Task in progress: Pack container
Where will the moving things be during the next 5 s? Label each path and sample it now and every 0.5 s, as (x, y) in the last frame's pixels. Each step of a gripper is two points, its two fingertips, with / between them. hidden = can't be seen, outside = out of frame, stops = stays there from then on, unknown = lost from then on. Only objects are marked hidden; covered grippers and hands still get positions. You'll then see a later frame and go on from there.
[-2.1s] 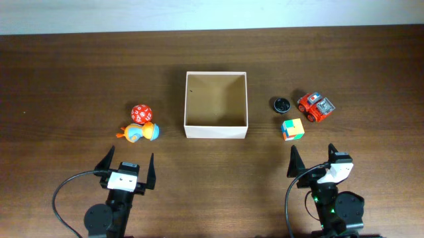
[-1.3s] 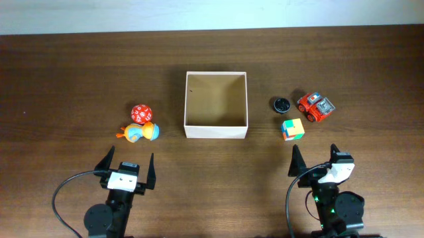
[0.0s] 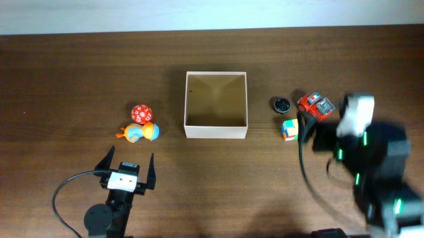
robot's right gripper: (298, 110)/(335, 109) (284, 75)/(316, 80) (323, 79)/(359, 76) (313, 96)/(342, 84) (311, 100)/(338, 90) (302, 111)/(326, 103) (307, 107)/(326, 102) (313, 106)/(333, 106) (310, 103)/(329, 108) (304, 99)/(324, 108) (305, 101)/(322, 101)

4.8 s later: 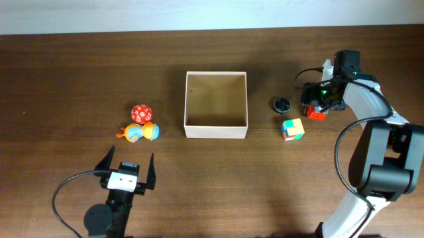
red toy truck: (316, 106) (315, 105) (317, 99) (321, 85) (274, 63) (212, 66) (191, 82) (198, 88) (199, 89) (199, 92) (198, 96)
robot's right gripper: (302, 99)/(325, 102) (306, 103)/(319, 102) (308, 102)/(320, 102) (313, 80)/(325, 80) (281, 45)/(286, 44) (199, 70)/(205, 65) (187, 80)/(200, 76) (195, 84)/(208, 83) (193, 86)/(205, 86) (187, 84)/(207, 85) (188, 88)/(209, 86)

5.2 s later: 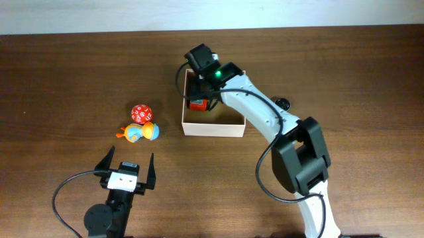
robot's right gripper: (198, 90)/(217, 89) (216, 83)/(229, 82) (217, 86)/(227, 85) (210, 92)/(220, 91) (202, 94)/(211, 93) (211, 100)/(221, 99) (203, 104)/(212, 103) (201, 102)/(210, 101) (213, 95)/(222, 94) (218, 94)/(228, 94) (223, 92)/(232, 93)

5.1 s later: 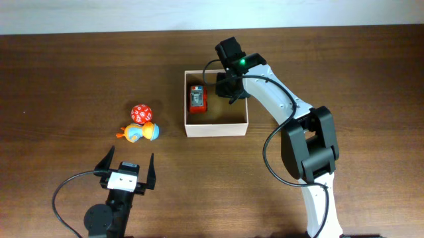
robot's right gripper: (224, 91)/(233, 92) (225, 89)/(236, 91) (220, 76)/(233, 75) (266, 68)/(291, 68) (275, 88)/(305, 87) (287, 106)/(322, 104) (283, 132)/(315, 129) (285, 122)/(314, 120) (280, 130)/(307, 127) (280, 132)/(303, 129) (284, 130)/(298, 128)

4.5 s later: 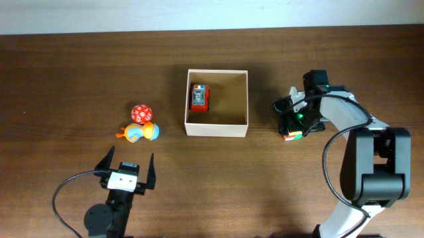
multicolored puzzle cube: (292, 130) (293, 130) (292, 129) (291, 128) (291, 128) (291, 128) (291, 128) (289, 127) (287, 118) (265, 96) (228, 87)
robot's right gripper: (280, 132)/(303, 129) (284, 130)/(298, 128) (284, 125)/(297, 123) (285, 107)/(300, 105) (286, 121)/(302, 118) (281, 122)/(300, 117) (282, 133)/(296, 130) (284, 132)/(294, 129) (281, 122)/(292, 120) (265, 93)/(274, 91) (215, 92)/(223, 86)

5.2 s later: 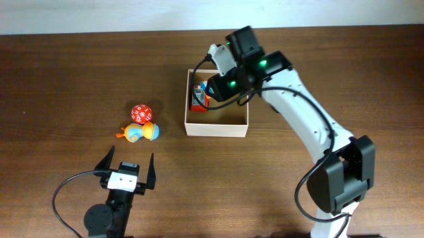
multicolored puzzle cube: (211, 88) hidden hidden hidden hidden hidden (228, 95) stops
robot's right gripper: (208, 91)/(218, 86) (217, 89)/(229, 87) (223, 90)/(235, 89) (225, 90)/(239, 89) (224, 89)/(240, 88) (223, 88)/(232, 87) (215, 86)/(215, 86) (212, 91)/(212, 91) (213, 95)/(213, 95) (219, 91)/(219, 91) (217, 85)/(217, 85)

